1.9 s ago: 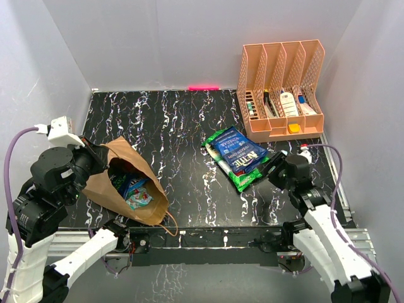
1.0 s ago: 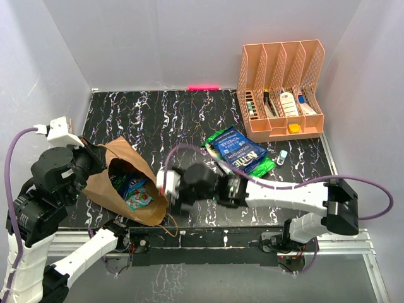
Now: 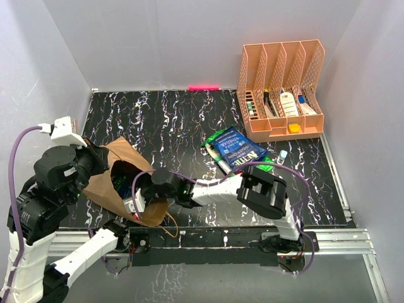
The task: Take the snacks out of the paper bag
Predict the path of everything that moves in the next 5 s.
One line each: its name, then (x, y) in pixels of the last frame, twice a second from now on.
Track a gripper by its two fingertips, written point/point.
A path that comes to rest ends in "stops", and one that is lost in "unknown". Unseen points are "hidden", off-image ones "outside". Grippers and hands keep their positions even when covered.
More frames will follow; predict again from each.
brown paper bag: (122, 182) (121, 180) (125, 177) (131, 173) (136, 177) (136, 179) (134, 176) (128, 170) (128, 169) (131, 174) (132, 175)
blue and white snack packet: (126, 185) hidden hidden (131, 179) (137, 183) (136, 186) hidden hidden hidden (141, 183) (193, 173)
robot's left gripper: (107, 148)/(107, 148) (108, 149)/(108, 149) (115, 152)/(115, 152) (116, 162)/(116, 162) (120, 161)/(120, 161) (119, 161)/(119, 161) (120, 161)/(120, 161) (119, 161)/(119, 161) (120, 161)/(120, 161) (120, 158)/(120, 158) (119, 157)/(119, 157)
robot's right gripper: (129, 186)/(126, 178) (129, 183)/(125, 174) (114, 177)/(113, 174) (139, 162)/(139, 162) (149, 180)/(149, 179) (145, 181)/(145, 176) (136, 177)/(136, 169) (133, 166)/(132, 156) (135, 166)/(135, 165) (146, 181)/(146, 181) (209, 187)/(210, 187)

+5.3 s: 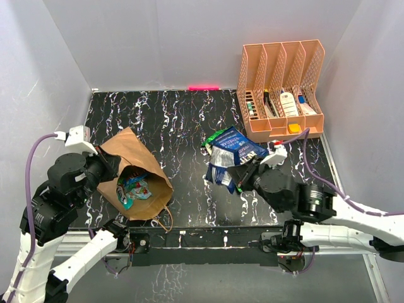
blue and white snack packet: (222, 167) (222, 121) (232, 128) (236, 141) (240, 150) stops
teal candy packet: (134, 191) (134, 191) (133, 191) (133, 191) (134, 191) (134, 191) (134, 191) (134, 191) (129, 192) (123, 192) (126, 197)
robot's right gripper: (228, 168)/(228, 168) (224, 120)/(224, 120) (235, 124)/(235, 125) (249, 149)/(249, 150) (254, 158)/(260, 169) (256, 159)/(266, 168) (182, 178)/(196, 169) (151, 223)/(150, 197) (150, 205)/(144, 187) (137, 197)/(129, 182) (135, 194)/(131, 188)

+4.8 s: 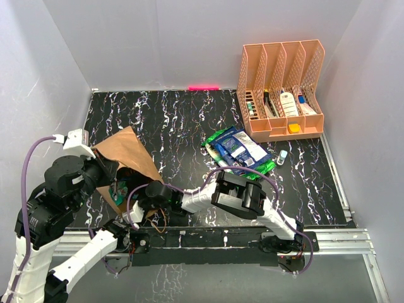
teal candy packet: (122, 192) (133, 206) (144, 220) (193, 195) (243, 128) (239, 118) (237, 136) (239, 139) stops
robot's right gripper: (134, 194)/(127, 183) (138, 194)/(136, 191) (149, 211)/(148, 207) (189, 216)/(189, 212) (246, 142)/(249, 140) (244, 128)/(246, 127) (241, 141)/(242, 140) (238, 150)/(239, 149) (226, 161)/(240, 150) (211, 186)/(228, 174) (158, 228)/(163, 203)

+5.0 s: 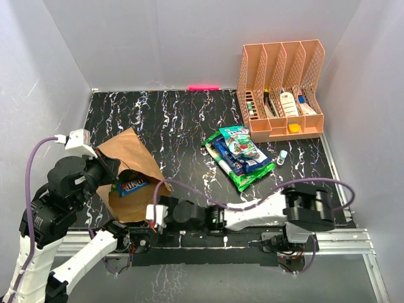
small blue M&M's packet: (133, 186) (131, 187) (130, 188) (128, 188) (129, 188) (141, 209) (164, 217) (204, 181) (241, 155) (247, 153) (247, 158)
robot's right gripper: (153, 231)/(156, 206) (136, 213)/(132, 199) (130, 191)/(129, 176) (130, 189)/(128, 177) (134, 188)/(134, 185) (147, 206)/(146, 203) (170, 220)/(170, 218) (207, 176)/(208, 175) (246, 152)/(246, 152) (253, 153)/(254, 154) (250, 158)/(251, 160)

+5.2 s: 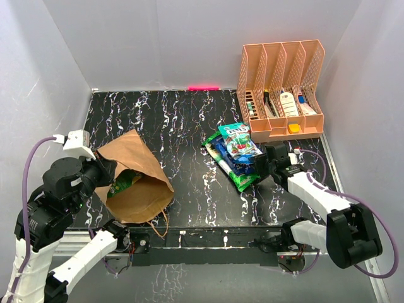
brown paper bag: (133, 179) (133, 179) (133, 179) (133, 179) (132, 177) (130, 175) (126, 173) (117, 181) (127, 185) (136, 177) (134, 182)
small green snack packet: (124, 182) (124, 182) (124, 182) (124, 183) (124, 183) (123, 182) hidden hidden hidden (138, 186) (129, 191)
robot's left gripper: (116, 161)/(116, 161) (116, 161)/(116, 161) (116, 160)/(116, 160) (118, 161)/(118, 161) (118, 163)/(118, 163) (120, 163)/(120, 163) (129, 163)/(129, 163) (143, 165)/(143, 165) (130, 163)/(130, 163) (124, 161)/(124, 161) (111, 168)/(111, 168)
robot's right gripper: (251, 159)/(252, 163) (257, 156)/(269, 171) (203, 185)/(215, 170) (161, 225)/(154, 201) (137, 202)/(130, 191) (143, 184)/(134, 177) (127, 178)/(117, 169) (114, 169)/(111, 164) (134, 157)/(134, 156) (145, 160)/(145, 159) (139, 186)/(139, 181)

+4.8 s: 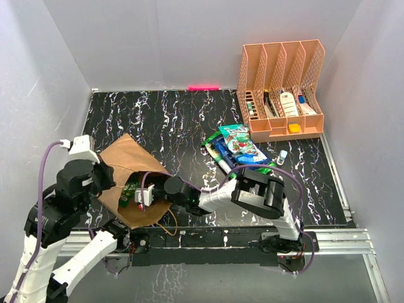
brown paper bag: (134, 182) (134, 181) (133, 181) (133, 175) (134, 174) (133, 176) (134, 177) (134, 164) (132, 162) (128, 162) (127, 161)
robot's left gripper: (112, 167)/(112, 167) (114, 167)/(114, 167) (117, 167)/(117, 167) (115, 170)/(115, 170) (114, 169)/(114, 169) (114, 169)/(114, 169) (122, 167)/(122, 167) (123, 167)/(123, 167) (117, 170)/(117, 170) (116, 171)/(116, 171) (120, 170)/(120, 170)
robot's right gripper: (144, 179)/(144, 178) (127, 193)/(126, 178) (121, 186)/(125, 168) (132, 176)/(134, 171) (139, 180)/(139, 180) (140, 195)/(142, 180) (123, 191)/(120, 176) (123, 169)/(122, 167) (131, 172)/(131, 172) (136, 192)/(135, 186) (133, 192)/(130, 180)

